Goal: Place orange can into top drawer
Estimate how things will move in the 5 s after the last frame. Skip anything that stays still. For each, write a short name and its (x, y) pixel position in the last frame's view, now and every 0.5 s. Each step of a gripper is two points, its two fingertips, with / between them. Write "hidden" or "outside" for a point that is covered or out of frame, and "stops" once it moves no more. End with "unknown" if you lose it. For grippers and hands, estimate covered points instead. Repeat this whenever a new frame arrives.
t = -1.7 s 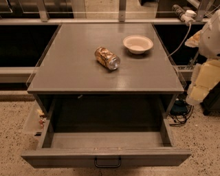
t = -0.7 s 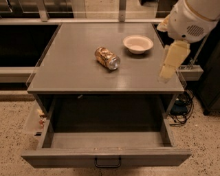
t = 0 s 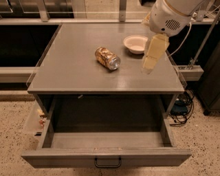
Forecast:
gripper with yellow fingers: (146, 72)/(143, 23) (135, 70)/(132, 25) (123, 67)/(121, 27) (115, 65)/(113, 28) (112, 63)/(114, 28) (109, 63)/(112, 30) (103, 67)/(107, 37) (98, 70)/(102, 44) (97, 71)/(101, 47) (96, 70)/(100, 50) (96, 69)/(100, 51)

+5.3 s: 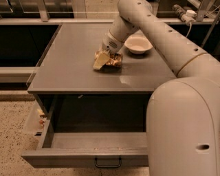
orange can: (109, 59) (113, 61) (118, 62) (121, 66) (124, 70) (124, 72) (132, 77) (138, 95) (136, 104) (134, 113) (132, 120)
gripper with yellow fingers: (96, 68)/(99, 52) (99, 68)/(101, 54) (103, 69)/(103, 56) (105, 73)/(105, 59) (108, 76)/(108, 63) (107, 78)/(107, 64) (112, 83)/(113, 68) (116, 100)/(118, 82) (116, 107)/(118, 90) (116, 115)/(118, 99) (115, 121)/(118, 106)

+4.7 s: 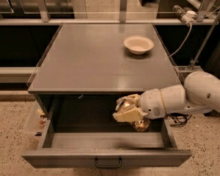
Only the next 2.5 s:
orange can: (134, 116) (132, 122) (130, 128) stops
gripper with yellow fingers: (115, 117)/(118, 102) (115, 122)/(118, 109) (114, 128)/(119, 115) stops

